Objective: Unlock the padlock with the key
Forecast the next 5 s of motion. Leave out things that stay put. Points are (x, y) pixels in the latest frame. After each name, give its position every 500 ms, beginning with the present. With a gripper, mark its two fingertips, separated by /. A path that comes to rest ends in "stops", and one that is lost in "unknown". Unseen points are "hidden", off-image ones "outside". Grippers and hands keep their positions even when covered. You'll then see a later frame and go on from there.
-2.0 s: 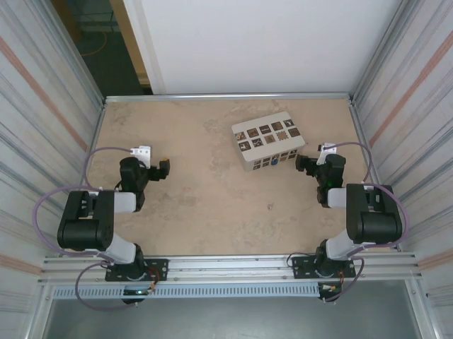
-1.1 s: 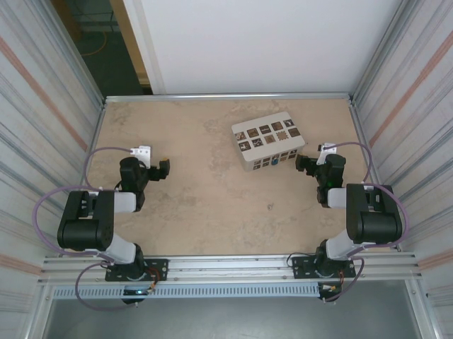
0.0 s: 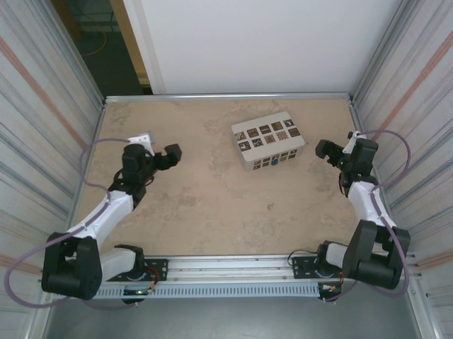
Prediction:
white box with picture squares: (268, 141) (268, 141) (268, 141) (266, 141) (258, 143) (246, 146) (236, 151) stops
small blue padlock: (275, 161) (275, 161) (275, 161) (272, 162) (261, 164) (246, 168) (231, 173) (227, 175) stops
robot's left gripper: (157, 152)/(177, 147) (210, 149)/(229, 147) (232, 150)/(249, 146) (238, 153)/(255, 149) (234, 153)/(251, 149) (216, 151)/(233, 146) (202, 151)/(220, 145) (199, 151)/(216, 145) (184, 159)/(201, 154) (172, 173)/(190, 168) (171, 172)/(189, 167)
robot's right gripper: (322, 144)/(343, 153) (313, 134)/(327, 145) (297, 129)/(310, 139) (287, 132)/(300, 141) (280, 136)/(294, 144) (261, 151)/(276, 156) (243, 165)/(261, 169) (248, 170)/(268, 173) (269, 185)/(284, 189) (271, 202)/(279, 205) (269, 205)/(274, 207)

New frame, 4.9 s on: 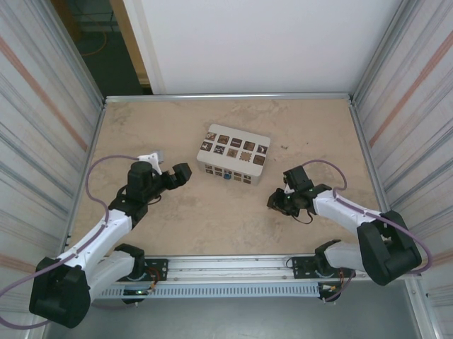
small metal key: (270, 206) hidden hidden hidden (256, 172) (246, 171) (237, 173) (235, 173) (234, 172) (231, 170) (228, 168)
robot's left gripper: (171, 172)/(189, 167) (171, 173)/(189, 168) (170, 173)/(189, 168) (171, 174)/(190, 169) (191, 157)/(201, 164) (219, 159)/(220, 167) (232, 164)/(233, 170) (235, 167)/(235, 172) (236, 169)/(236, 170) (232, 163)/(232, 163) (229, 156)/(229, 156)
robot's right gripper: (269, 204)/(274, 207) (268, 206)/(272, 208) (268, 205)/(269, 205) (268, 199)/(268, 199) (262, 177)/(262, 177) (247, 168)/(247, 168) (237, 174)/(238, 174) (236, 174)/(236, 173) (235, 174)/(235, 173) (241, 165)/(246, 158) (234, 167)/(239, 163)

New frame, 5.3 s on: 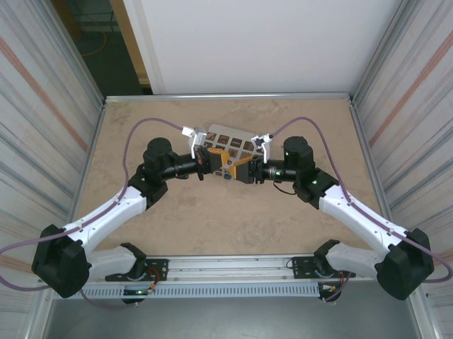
small metal key: (226, 167) (226, 167) (226, 167) (227, 167) (238, 165) (249, 163) (254, 163) (249, 164) (245, 166) stops
robot's left gripper: (229, 156)/(229, 156) (228, 156)/(228, 156) (228, 156)/(228, 156) (226, 158)/(227, 159) (217, 152)/(223, 160) (203, 172)/(216, 179) (209, 177)/(222, 181) (215, 173)/(227, 178) (212, 173)/(223, 177) (216, 173)/(225, 176) (221, 170)/(227, 172)
robot's right gripper: (230, 169)/(234, 165) (228, 169)/(231, 166) (228, 165)/(229, 164) (231, 167)/(231, 167) (237, 170)/(237, 170) (254, 165)/(254, 165) (255, 165)/(255, 165) (252, 166)/(253, 166) (246, 169)/(246, 169) stops

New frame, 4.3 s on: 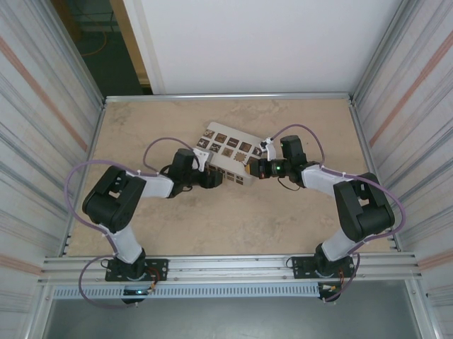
white box with picture squares: (230, 153) (232, 152) (234, 151) (235, 151) (236, 153) (239, 157) (240, 159) (239, 159) (238, 158) stops
small blue padlock: (222, 174) (223, 173) (224, 172) (225, 172) (226, 173) (230, 177) stops
small metal key: (244, 166) (244, 166) (244, 166) (246, 166) (250, 167) (248, 190) (242, 193) (240, 189) stops
robot's left gripper: (214, 174)/(223, 177) (219, 171)/(226, 173) (223, 170)/(228, 172) (224, 171)/(228, 172) (226, 174)/(230, 175) (228, 180)/(231, 179) (230, 183)/(233, 182) stops
robot's right gripper: (246, 169)/(246, 169) (246, 169)/(246, 169) (246, 169)/(246, 169) (246, 169)/(246, 169) (251, 169)/(251, 169) (247, 193)/(247, 193) (243, 197)/(243, 197) (240, 192)/(241, 192) stops

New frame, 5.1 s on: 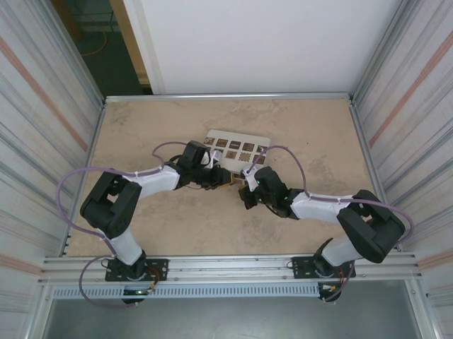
white box with picture squares: (236, 157) (235, 157) (235, 156) (235, 156) (233, 154) (231, 151) (230, 152) (229, 153) (228, 154) (225, 157) (221, 161)
small blue padlock: (231, 180) (231, 180) (231, 180) (231, 179) (230, 178) (229, 175) (230, 176) (231, 179) (230, 181) (226, 183) (221, 186)
small metal key: (239, 186) (238, 186) (237, 185) (237, 184) (234, 181) (233, 177) (233, 178) (235, 182) (234, 184) (231, 186) (226, 189)
robot's left gripper: (230, 183)/(233, 182) (230, 183)/(233, 182) (230, 183)/(233, 181) (230, 182)/(233, 181) (230, 182)/(233, 180) (229, 176)/(232, 174) (230, 177)/(233, 176) (230, 181)/(235, 178) (223, 179)/(229, 176) (201, 183)/(208, 181) (196, 190)/(202, 185)
robot's right gripper: (240, 190)/(240, 190) (240, 190)/(240, 189) (239, 189)/(239, 189) (239, 188)/(239, 187) (236, 186)/(236, 186) (233, 179)/(233, 179) (234, 181)/(235, 181) (236, 184)/(236, 184) (235, 186)/(235, 186) (232, 188)/(232, 188) (227, 191)/(227, 191)

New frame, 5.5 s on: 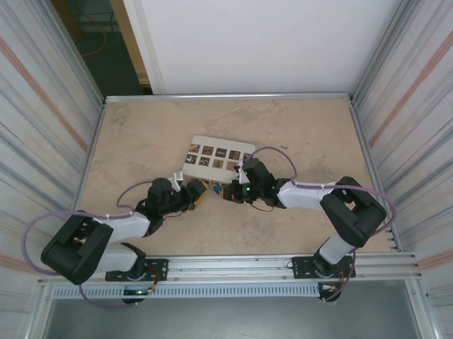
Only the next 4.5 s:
robot's left gripper: (205, 194)/(209, 188) (209, 196)/(212, 188) (213, 194)/(216, 188) (218, 188)/(219, 185) (218, 188)/(219, 186) (213, 190)/(214, 188) stops
robot's right gripper: (222, 195)/(222, 195) (221, 195)/(221, 195) (220, 194)/(220, 194) (217, 192)/(217, 192) (217, 191)/(220, 192) (219, 195)/(227, 188) (225, 210)/(229, 194) (218, 204)/(220, 193) (213, 198)/(215, 192) (212, 196)/(212, 192)

